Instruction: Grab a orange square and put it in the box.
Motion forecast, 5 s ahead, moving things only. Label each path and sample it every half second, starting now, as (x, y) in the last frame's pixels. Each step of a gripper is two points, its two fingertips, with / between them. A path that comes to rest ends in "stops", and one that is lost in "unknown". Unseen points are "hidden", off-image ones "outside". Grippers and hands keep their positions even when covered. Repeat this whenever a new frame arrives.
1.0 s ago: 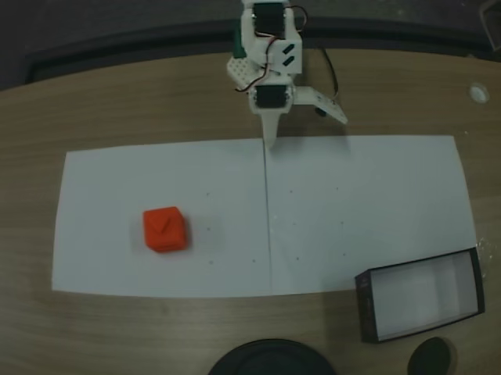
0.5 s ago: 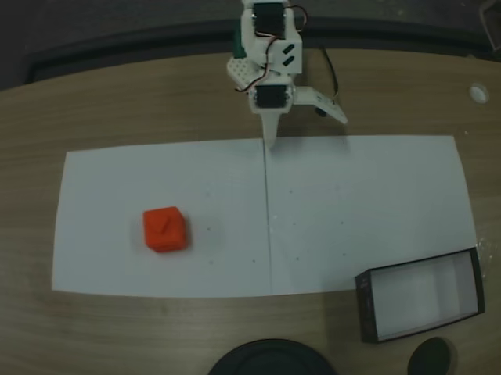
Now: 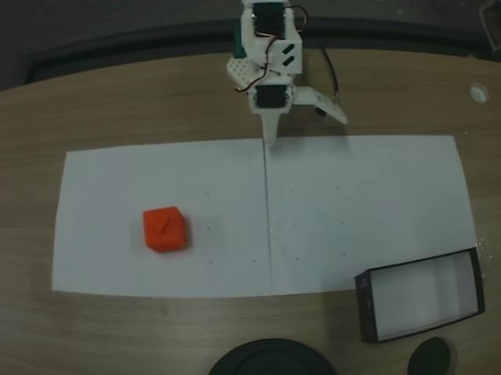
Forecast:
orange cube: (164, 230) (164, 230) (164, 230) (166, 230) (168, 230) (188, 234) (284, 242) (445, 220) (438, 248) (430, 276) (425, 282)
gripper: (270, 148)/(271, 148) (212, 146)/(198, 139) (197, 138)/(170, 129) (198, 191)/(166, 222) (171, 216)/(139, 247) (175, 224)/(158, 247) (289, 230)/(293, 255) (446, 209)/(472, 219) (431, 252)/(452, 269) (438, 263)/(459, 278) (454, 258)/(476, 273)

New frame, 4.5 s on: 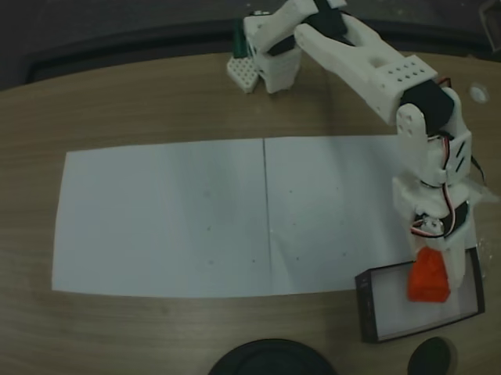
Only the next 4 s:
orange cube: (430, 276) (425, 282) (419, 287) (422, 291) (420, 300) stops
gripper: (438, 263)/(459, 278) (454, 258)/(476, 273) (452, 258)/(478, 276) (446, 256)/(475, 276) (418, 148)/(419, 148) outside outside (257, 73)/(257, 73) (258, 164)/(258, 164)

